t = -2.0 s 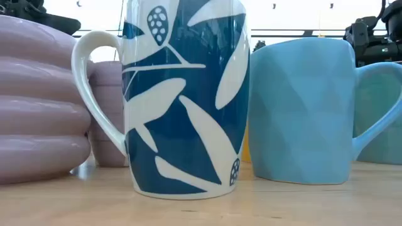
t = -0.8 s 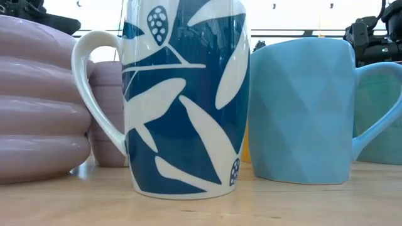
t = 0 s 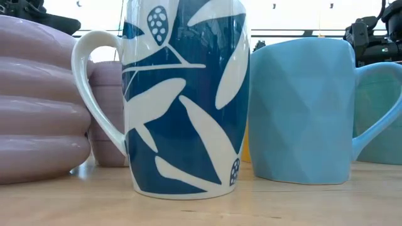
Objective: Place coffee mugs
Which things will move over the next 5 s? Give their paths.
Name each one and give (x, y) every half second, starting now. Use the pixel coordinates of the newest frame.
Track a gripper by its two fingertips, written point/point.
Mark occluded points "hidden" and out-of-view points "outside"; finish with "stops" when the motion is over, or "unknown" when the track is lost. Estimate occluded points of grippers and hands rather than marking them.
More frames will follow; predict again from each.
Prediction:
robot's left gripper: (78, 25)/(78, 25) (81, 5)/(81, 5) (83, 4)/(83, 4) outside (64, 22)/(53, 7) (30, 45)/(4, 29) (32, 59)/(7, 46) (45, 63)/outside (36, 75)/outside (37, 99)/outside (19, 100)/outside
robot's right gripper: (303, 63)/(303, 69) (303, 58)/(303, 63) (307, 36)/(306, 43) (308, 31)/(306, 37) (301, 38)/(299, 44) (292, 40)/(290, 45) (288, 33)/(287, 39) (288, 34)/(286, 39) (287, 34)/(285, 39) (286, 34)/(285, 40) (285, 39)/(284, 44)

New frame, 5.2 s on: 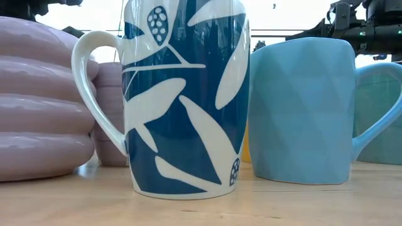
pink ribbed bubble mug: (28, 99) (39, 63) (63, 0) (128, 16) (142, 51) (138, 73) (138, 78) (139, 80) (141, 78) stops
robot's left gripper: (12, 100)/outside outside outside (110, 13)/(106, 12) (118, 42)/(115, 41) (117, 53)/(114, 52) (120, 61)/(117, 60) (118, 65)/(114, 63) (122, 63)/(113, 60) (122, 52)/(116, 49) (122, 49)/(121, 47)

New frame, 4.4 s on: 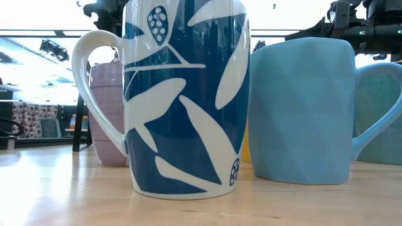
pink ribbed bubble mug: (141, 78) (141, 78) (141, 78) (141, 77) (141, 76) (139, 75) (134, 74) (126, 73) (124, 73) (124, 74) (122, 77)
robot's left gripper: (122, 53)/(115, 50) (121, 50)/(119, 48) (133, 45)/(140, 40) (139, 57)/(146, 54) (133, 60)/(135, 59) (129, 53)/(129, 52) (123, 43)/(122, 42) (114, 55)/(113, 54) (112, 55)/(111, 54) (112, 56)/(111, 55) (108, 61)/(107, 60)

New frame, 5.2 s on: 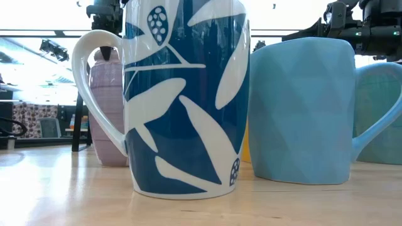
robot's left gripper: (106, 62)/(105, 61) (107, 63)/(105, 60) (118, 47)/(116, 43) outside (118, 9)/outside (104, 39)/(93, 30) (98, 40)/(84, 31) (99, 44)/(87, 32) (98, 42)/(85, 29) (98, 21)/(82, 6) (123, 4)/outside
robot's right gripper: (281, 38)/(280, 43) (281, 38)/(280, 43) (281, 38)/(280, 43) (281, 38)/(280, 44) (271, 42)/(269, 47) (249, 37)/(249, 42) (243, 40)/(243, 45) (236, 46)/(235, 51) (240, 41)/(238, 46) (284, 46)/(282, 52) (332, 45)/(329, 53)

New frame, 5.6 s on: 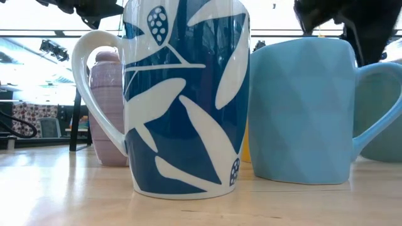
green glazed mug: (385, 112) (381, 123) (374, 130) (379, 128) (381, 127) (381, 127) (381, 127) (381, 127) (381, 127) (380, 127) (376, 126)
robot's left gripper: (123, 9)/(116, 0) outside outside (120, 5)/outside (118, 10)/(111, 1) (115, 18)/(107, 11) stops
robot's right gripper: (375, 71)/(372, 79) (380, 73)/(377, 78) (370, 85)/(369, 85) (357, 69)/(359, 70) (377, 77)/(383, 81) outside/(398, 77) outside outside/(398, 89) outside/(380, 99) (393, 119)/(378, 106) (388, 117)/(382, 111)

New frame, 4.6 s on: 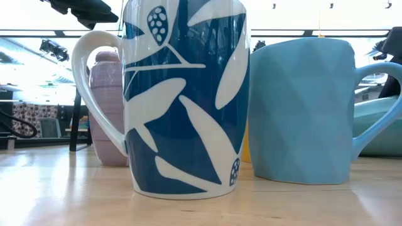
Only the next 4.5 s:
green glazed mug: (380, 127) (374, 126) (386, 115) (401, 86) (401, 75) (401, 85) (401, 107) (392, 112) stops
robot's left gripper: (117, 18)/(110, 11) (117, 18)/(110, 11) (118, 6)/outside (117, 7)/outside (116, 9)/outside (115, 11)/(107, 1) (119, 18)/(110, 9) (123, 23)/(115, 14) (121, 24)/(113, 14) (126, 18)/(118, 6)
robot's right gripper: (391, 119)/(377, 107) (389, 117)/(384, 112) outside outside outside outside outside (373, 79)/(368, 86) (340, 61)/(335, 69) (309, 73)/(297, 78)

